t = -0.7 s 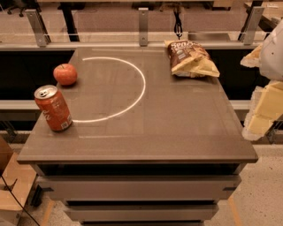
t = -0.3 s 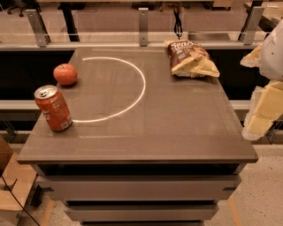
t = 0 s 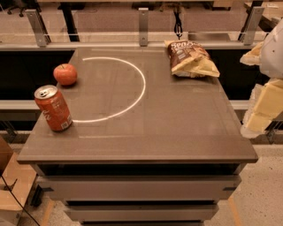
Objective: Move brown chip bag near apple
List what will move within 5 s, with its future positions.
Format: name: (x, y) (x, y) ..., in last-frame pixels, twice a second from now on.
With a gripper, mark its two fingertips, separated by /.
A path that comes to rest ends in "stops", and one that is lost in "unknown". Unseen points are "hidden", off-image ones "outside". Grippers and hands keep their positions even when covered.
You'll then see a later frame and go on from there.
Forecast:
robot gripper: (248, 133)/(242, 60) (239, 121)/(242, 53) (236, 118)/(242, 51) (236, 118)/(241, 51) (223, 108)/(236, 46) (211, 99)/(231, 41) (209, 99)/(230, 43) (198, 88)/(224, 44) (190, 81)/(219, 47) (185, 77)/(216, 51) (183, 75)/(214, 54)

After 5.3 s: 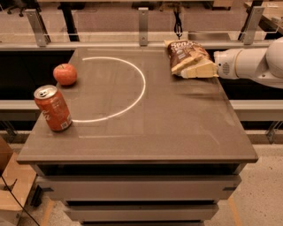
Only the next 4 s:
brown chip bag: (191, 59) (191, 59) (190, 58) (180, 58) (170, 57) (156, 57) (134, 60) (114, 64) (102, 69)
robot gripper: (183, 74)/(215, 55) (188, 73)/(213, 59) (202, 71)/(206, 66) (188, 65)/(192, 60) (175, 59)/(177, 54) (156, 59)/(159, 54) (126, 60)/(130, 55) (106, 67)/(110, 61) (98, 74)/(101, 68)

